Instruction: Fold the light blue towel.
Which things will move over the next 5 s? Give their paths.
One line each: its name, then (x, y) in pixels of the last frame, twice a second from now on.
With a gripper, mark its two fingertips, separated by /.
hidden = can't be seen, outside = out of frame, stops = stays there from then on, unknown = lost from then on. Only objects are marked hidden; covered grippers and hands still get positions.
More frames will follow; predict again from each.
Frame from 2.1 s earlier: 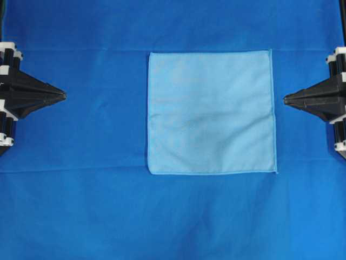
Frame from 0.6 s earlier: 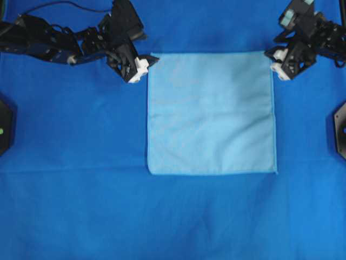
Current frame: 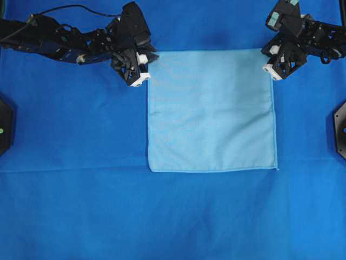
light blue towel: (211, 111) (210, 109) (210, 117) (210, 124) (211, 131) (211, 137) (211, 137) (211, 137) (211, 137) (211, 135) (214, 120)
robot's left gripper: (155, 49)/(158, 56) (156, 46)/(158, 50) (158, 43)/(159, 47) (157, 99)/(158, 103) (158, 150)/(158, 154) (161, 154)/(161, 158) (164, 135)/(160, 168) (163, 93)/(164, 121) (161, 93)/(162, 118) (157, 108)/(158, 114) (156, 105)/(156, 110)
robot's right gripper: (262, 53)/(268, 45) (264, 51)/(270, 43) (268, 49)/(274, 41) (265, 106)/(269, 98) (268, 152)/(269, 143) (267, 158)/(267, 148) (265, 167)/(266, 138) (264, 118)/(273, 92) (261, 116)/(271, 91) (263, 111)/(268, 99) (266, 107)/(269, 98)

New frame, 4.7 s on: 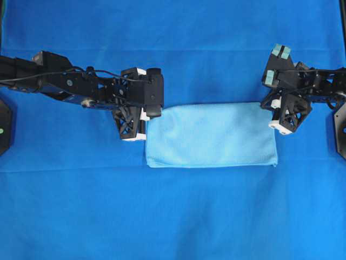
light blue towel: (211, 135) (216, 110) (218, 92) (215, 95) (214, 97) (220, 94) (226, 91) (235, 90) (240, 92) (209, 96) (202, 97)
robot's left gripper: (156, 109)/(156, 114) (157, 99)/(158, 104) (157, 82)/(157, 88) (151, 80)/(151, 86) (172, 130)/(171, 136) (200, 147)/(199, 153) (204, 145)/(203, 151) (250, 153)/(249, 159) (243, 150)/(242, 155) (189, 147)/(189, 152) (187, 145)/(188, 161)
robot's right gripper: (265, 110)/(268, 102) (267, 100)/(270, 91) (278, 83)/(281, 72) (277, 77)/(280, 66) (251, 32)/(257, 22) (212, 13)/(217, 3) (214, 12)/(220, 2) (252, 16)/(258, 6) (234, 20)/(240, 11) (191, 25)/(196, 16) (183, 29)/(187, 19)

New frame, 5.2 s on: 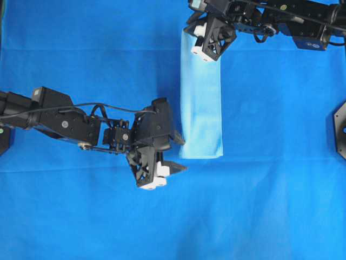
light blue towel: (201, 96) (190, 97) (190, 97) (190, 97) (190, 96) (190, 97) (190, 96) (190, 95) (191, 93) (192, 87) (192, 94)
robot's left gripper: (187, 142)/(189, 173) (160, 125)/(162, 160) (121, 68)/(123, 109) (114, 59)/(118, 98) (142, 37)/(151, 71) (157, 16)/(172, 42) (161, 23)/(175, 47) (167, 33)/(169, 38) (170, 31)/(173, 35) (173, 17)/(175, 22) (173, 38)/(174, 43)
robot's right gripper: (180, 34)/(190, 13) (188, 41)/(201, 12) (230, 57)/(242, 24) (247, 68)/(259, 36) (225, 46)/(240, 18) (214, 42)/(229, 18) (210, 45)/(224, 22) (212, 41)/(217, 33) (215, 40)/(221, 32) (217, 28)/(223, 20) (222, 48)/(228, 39)

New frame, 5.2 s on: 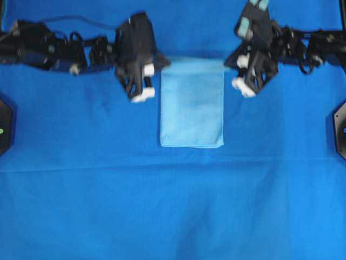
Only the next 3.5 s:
light blue towel: (192, 101) (192, 113) stops
robot's left gripper: (171, 63)/(172, 68) (169, 124)/(169, 129) (166, 133)/(166, 138) (169, 126)/(167, 147) (161, 118)/(159, 142) (115, 99)/(113, 128) (62, 88)/(61, 116) (52, 92)/(51, 119)
robot's right gripper: (226, 70)/(231, 60) (227, 117)/(230, 106) (223, 125)/(226, 115) (216, 140)/(225, 111) (216, 136)/(222, 105) (260, 116)/(263, 78) (298, 113)/(300, 75) (296, 120)/(298, 85)

